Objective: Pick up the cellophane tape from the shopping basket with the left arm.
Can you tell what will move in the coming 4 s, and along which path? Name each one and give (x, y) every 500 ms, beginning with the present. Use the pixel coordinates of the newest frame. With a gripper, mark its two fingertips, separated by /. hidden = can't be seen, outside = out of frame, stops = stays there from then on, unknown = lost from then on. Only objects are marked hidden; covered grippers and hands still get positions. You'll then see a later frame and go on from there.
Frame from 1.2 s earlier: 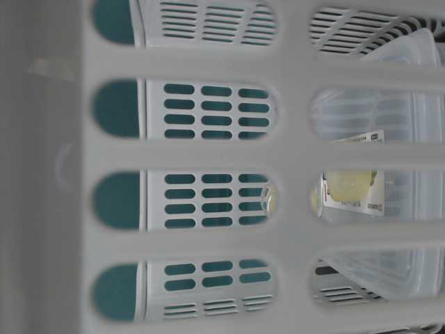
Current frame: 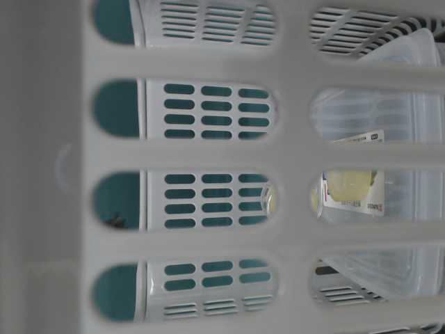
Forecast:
yellowish cellophane tape roll: (349, 183) (349, 183) (349, 183) (351, 184) (346, 185) (147, 160) hidden hidden hidden
black robot gripper: (125, 223)/(118, 216) (219, 196)/(209, 193) (307, 166)/(292, 174) (372, 177)/(356, 176) (374, 178)/(363, 176) (167, 155)/(160, 155) outside outside outside

